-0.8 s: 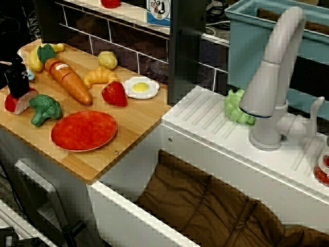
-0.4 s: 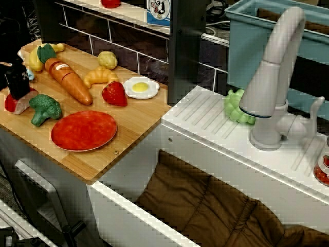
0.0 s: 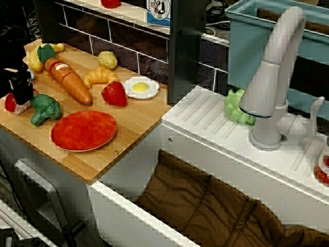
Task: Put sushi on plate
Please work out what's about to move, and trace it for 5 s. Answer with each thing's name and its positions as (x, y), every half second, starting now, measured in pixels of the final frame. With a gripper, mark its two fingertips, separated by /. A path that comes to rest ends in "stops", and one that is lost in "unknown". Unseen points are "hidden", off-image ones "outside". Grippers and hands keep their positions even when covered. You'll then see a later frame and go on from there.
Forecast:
red and white sushi: (21, 101) (24, 101) (25, 99) (25, 98) (38, 69) (51, 51) (46, 69) (37, 94) (51, 110) (70, 124) (87, 135)
green toy broccoli: (45, 109) (50, 110) (58, 110) (62, 110) stops
black robot gripper: (2, 94)/(24, 102) (5, 101)/(26, 110) (9, 101)/(29, 110) (10, 101)/(30, 110) (23, 72)/(44, 80) (33, 54)/(55, 61) (27, 74)/(50, 81) (19, 101)/(41, 107) (29, 110)/(52, 115) (44, 115)/(69, 118) (53, 119)/(78, 121)

